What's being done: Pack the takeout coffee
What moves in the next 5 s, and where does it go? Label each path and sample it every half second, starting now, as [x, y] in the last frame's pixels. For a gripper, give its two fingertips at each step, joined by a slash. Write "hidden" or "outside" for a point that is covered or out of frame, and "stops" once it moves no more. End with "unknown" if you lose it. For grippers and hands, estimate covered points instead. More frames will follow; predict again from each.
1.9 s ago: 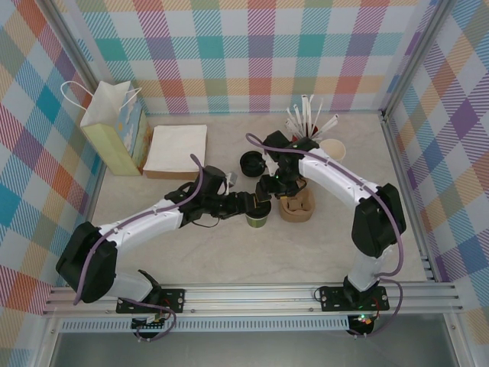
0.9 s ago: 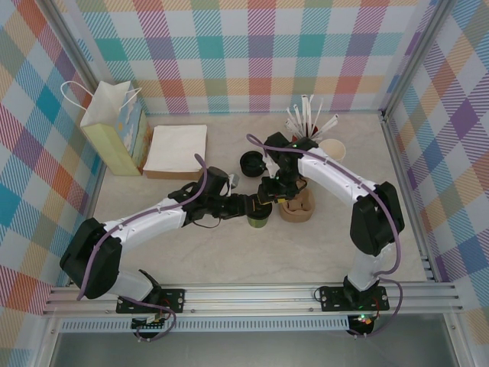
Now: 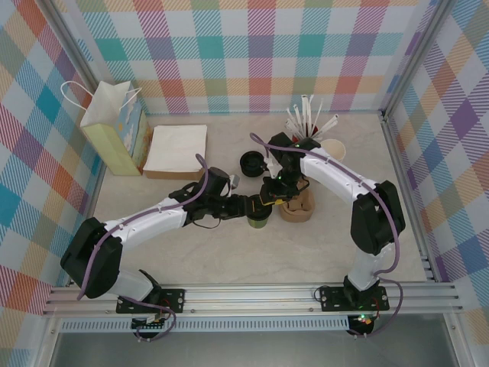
green cup with black lid: [258, 213] [258, 213] [258, 212] [255, 211] [249, 210] [244, 208] stops
robot's left gripper: [243, 212]/[252, 210] [242, 212]/[252, 210] [236, 213]/[253, 209] [220, 202]/[238, 196] [213, 204]/[232, 197] [207, 203]/[226, 196] [218, 207]/[235, 200] [221, 206]/[235, 201] [223, 205]/[234, 201] [222, 206]/[235, 201] [206, 192]/[225, 187]
robot's right gripper: [266, 206]/[272, 205] [266, 207]/[272, 207] [263, 203]/[274, 202] [261, 204]/[272, 205] [255, 199]/[266, 200] [237, 189]/[247, 191] [251, 191]/[261, 191] [250, 195]/[259, 196] [251, 197]/[259, 198] [251, 196]/[261, 197] [247, 191]/[272, 188]

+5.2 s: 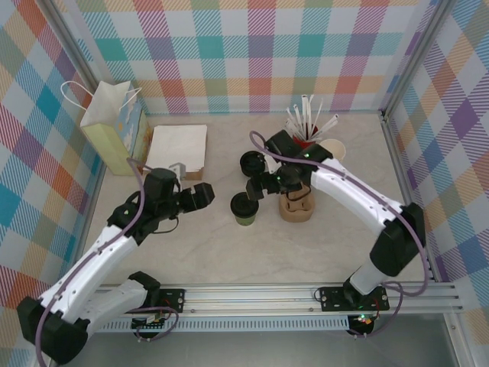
green cup with black lid: [244, 209] [244, 209] [244, 209] [244, 209] [244, 209] [244, 209] [245, 209] [248, 207] [272, 196] [310, 192] [332, 189]
robot's left gripper: [190, 197]/[210, 191] [176, 206]/[199, 199] [171, 208]/[195, 202] stops
robot's right gripper: [253, 193]/[279, 187] [272, 190]/[299, 183] [240, 202]/[266, 190] [235, 210]/[260, 197] [231, 212]/[256, 199] [231, 215]/[256, 201] [233, 218]/[255, 206] [235, 215]/[256, 204] [261, 203]/[284, 193] [320, 191]/[345, 191] [321, 192]/[345, 193]

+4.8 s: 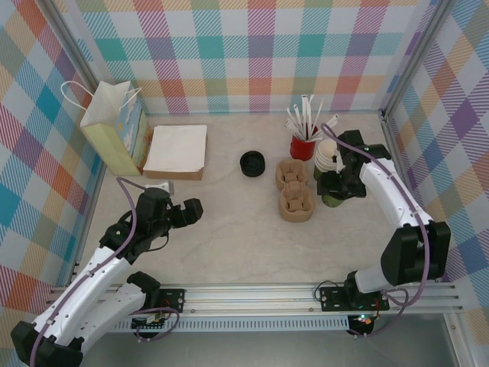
paper bag with white handles: [117, 129] [117, 129] [117, 129] [117, 129] [117, 129] [117, 129] [117, 129] [118, 130] [107, 135] [111, 136] [115, 138]
robot's left gripper: [173, 211]/[197, 205] [173, 211]/[197, 205] [173, 211]/[198, 205] [174, 209]/[198, 203] [164, 174]/[191, 167] [126, 119]/[156, 116] [100, 109]/[127, 104] [110, 114]/[126, 107] [119, 114]/[122, 113] [114, 114]/[114, 114] [118, 113]/[118, 113]
robot's right gripper: [324, 192]/[348, 193] [319, 187]/[343, 188] [317, 185]/[344, 186] [319, 188]/[347, 189] [330, 175]/[361, 177] [319, 178]/[345, 180] [315, 183]/[340, 187] [311, 184]/[336, 188] [311, 183]/[335, 189] [311, 183]/[336, 188] [316, 186]/[342, 191]

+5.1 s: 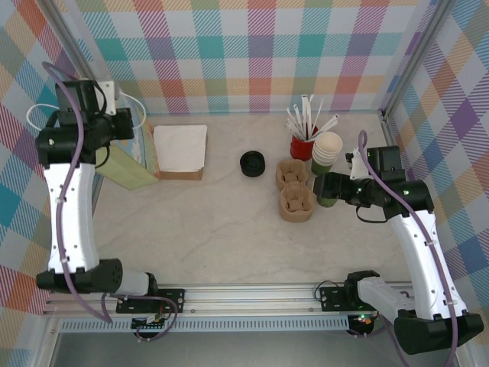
paper bag with white handles: [118, 140] [175, 173] [198, 195] [205, 187] [203, 189] [203, 189] [203, 189] [209, 189] stops
robot's left gripper: [125, 119]/[126, 119] [179, 162]/[179, 162] [214, 183]/[214, 183] [221, 176]/[235, 177] [197, 159]/[222, 160] [169, 166]/[194, 169] [176, 169]/[200, 175] [182, 175]/[197, 178] [191, 175]/[191, 175] stops
robot's right gripper: [316, 186]/[342, 192] [316, 190]/[342, 196] [315, 193]/[341, 200] [314, 198]/[341, 202] [312, 185]/[337, 178] [310, 180]/[332, 166] [309, 183]/[331, 170] [308, 184]/[330, 171] [308, 186]/[329, 173] [298, 198]/[307, 175] [298, 198]/[300, 176]

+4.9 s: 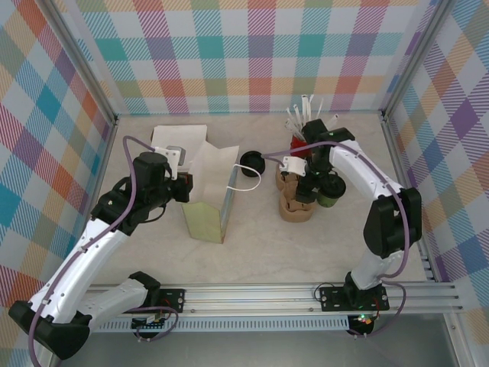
paper bag with white handles: [209, 192] [209, 192] [209, 193] [209, 193] [209, 194] [210, 195] [210, 195] [211, 195] [218, 196] [234, 200] [242, 201]
brown pulp cup carrier: [295, 190] [295, 190] [295, 190] [294, 190] [294, 188] [294, 189] [293, 188] [296, 183] [291, 173] [261, 166] [246, 170]
robot's left gripper: [189, 177]/[190, 177] [188, 179]/[188, 179] [188, 179]/[188, 179] [188, 179]/[188, 179] [189, 180]/[189, 180] [189, 181]/[189, 181] [189, 181]/[189, 181] [189, 181]/[189, 181] [198, 181]/[198, 181] [219, 184]/[219, 184] [227, 183]/[227, 183]
robot's right gripper: [299, 198]/[302, 176] [292, 198]/[293, 180] [291, 193]/[292, 183] [292, 193]/[293, 184] [292, 190]/[293, 180] [292, 191]/[293, 181] [289, 192]/[290, 183] [296, 180]/[299, 171] [293, 161]/[296, 151] [261, 160]/[262, 152] [247, 168]/[248, 164]

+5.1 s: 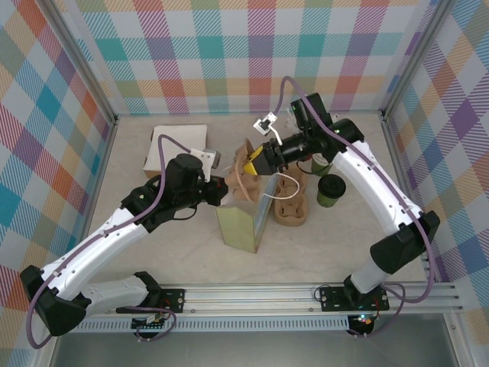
paper bag with white handles: [244, 201] [244, 197] [248, 196] [251, 195] [253, 194] stops
brown pulp cup carrier: [244, 171] [248, 177] [251, 177] [255, 177] [257, 177] stops
robot's left gripper: [227, 183]/[227, 183] [228, 183]/[228, 183] [229, 184]/[230, 184] [227, 184]/[230, 185] [217, 171]/[230, 172] [215, 184]/[226, 184] [224, 188]/[232, 188] [225, 194]/[228, 194] [229, 196]/[229, 196] [227, 197]/[230, 197] [225, 198]/[231, 200]
robot's right gripper: [246, 169]/[247, 165] [249, 173]/[253, 170] [254, 171]/[258, 167] [255, 172]/[259, 169] [256, 175]/[260, 172] [256, 175]/[260, 171] [256, 175]/[261, 171] [257, 174]/[261, 171] [257, 172]/[262, 168] [258, 170]/[263, 167] [261, 171]/[266, 168]

